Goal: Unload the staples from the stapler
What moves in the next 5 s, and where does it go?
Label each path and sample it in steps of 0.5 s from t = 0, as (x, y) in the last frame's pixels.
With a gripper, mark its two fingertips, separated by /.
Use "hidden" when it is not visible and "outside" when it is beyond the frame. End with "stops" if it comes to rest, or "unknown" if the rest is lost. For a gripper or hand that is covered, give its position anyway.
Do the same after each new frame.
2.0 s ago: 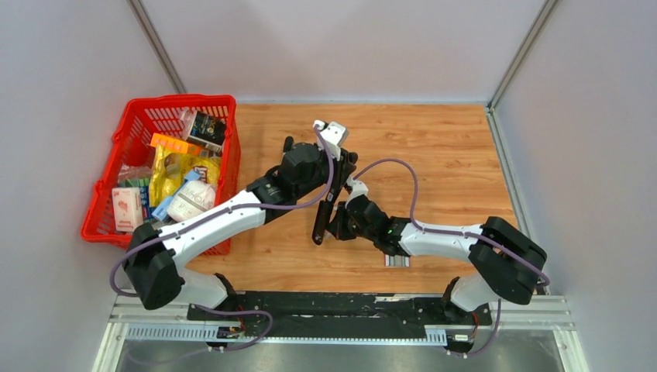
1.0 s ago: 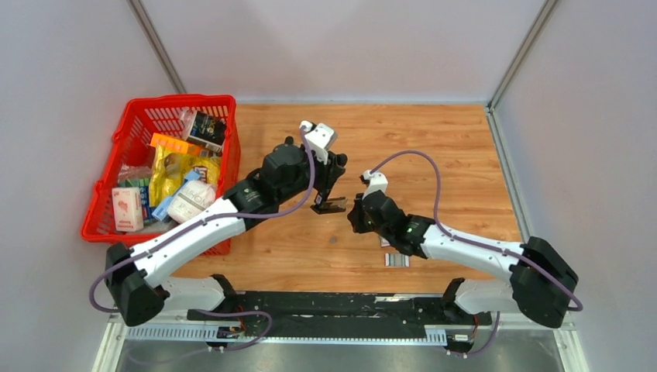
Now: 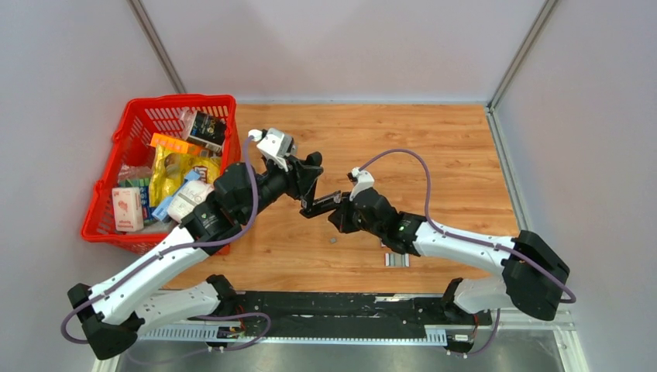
black stapler: (314, 189) (318, 192) (321, 196) (312, 181) (307, 167) stops
robot's left gripper: (315, 163)/(322, 167) (313, 175)/(320, 178) (316, 179)/(323, 183) (309, 162)/(317, 164) (312, 146)/(319, 148) (303, 143)/(310, 145) (303, 149)/(310, 150) (299, 149)/(319, 151) (296, 143)/(321, 146) (292, 144)/(316, 146) (287, 179)/(288, 179)
robot's right gripper: (330, 216)/(330, 216) (335, 198)/(335, 198) (345, 193)/(345, 193) (366, 196)/(366, 196) (365, 205)/(365, 205) (364, 208)/(365, 208) (364, 211)/(367, 210) (366, 215)/(376, 210) (363, 218)/(379, 211) (359, 219)/(379, 211) (348, 224)/(368, 217)

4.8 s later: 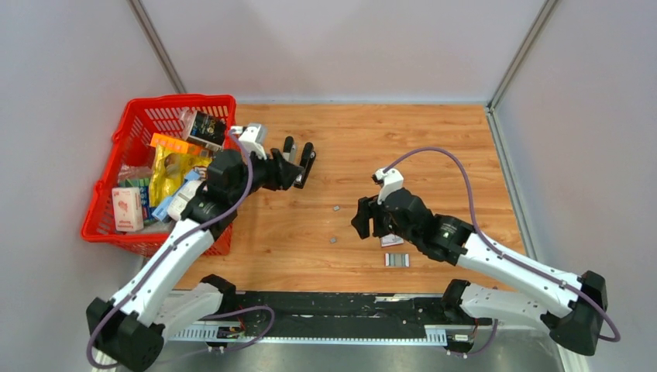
robot's left gripper: (288, 165)/(302, 167) (283, 197)/(283, 197) (263, 206)/(286, 210) (251, 213)/(277, 214) (262, 216)/(286, 221) stops
robot's right gripper: (353, 221)/(373, 214) (337, 218)/(357, 211) (327, 209)/(347, 203) (329, 206)/(345, 201) (332, 206)/(343, 203) (334, 206)/(340, 204) (336, 207)/(340, 206) (348, 209)/(351, 208) (382, 228)/(386, 228) (396, 248)/(400, 248) (394, 253)/(398, 254)

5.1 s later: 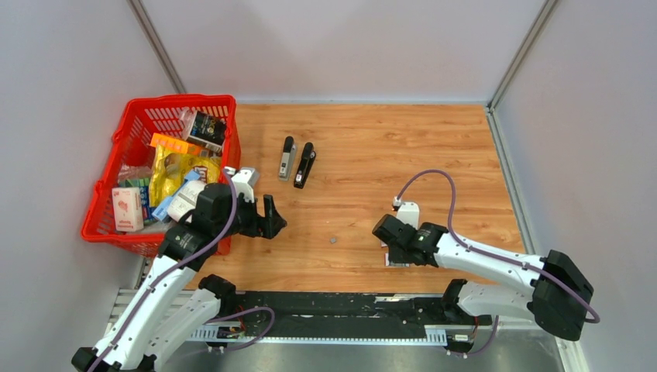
robot's right gripper: (394, 254)/(398, 254) (395, 255)/(399, 255) (396, 255)/(400, 255) (396, 255)/(401, 256) (394, 255)/(403, 255) (385, 244)/(394, 244) (351, 243)/(365, 241) (328, 243)/(342, 238) (326, 243)/(338, 238) stops

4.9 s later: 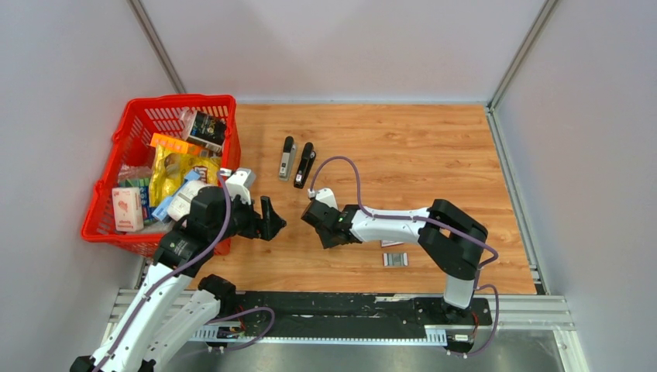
robot's right gripper: (328, 239)/(334, 236) (331, 238)/(335, 236) (346, 239)/(349, 238) (369, 243)/(373, 242) (389, 253)/(393, 253) (393, 257)/(397, 257) (395, 259)/(400, 259) (393, 259)/(399, 259) (395, 256)/(402, 256) (403, 255)/(404, 255) (402, 255)/(402, 255)

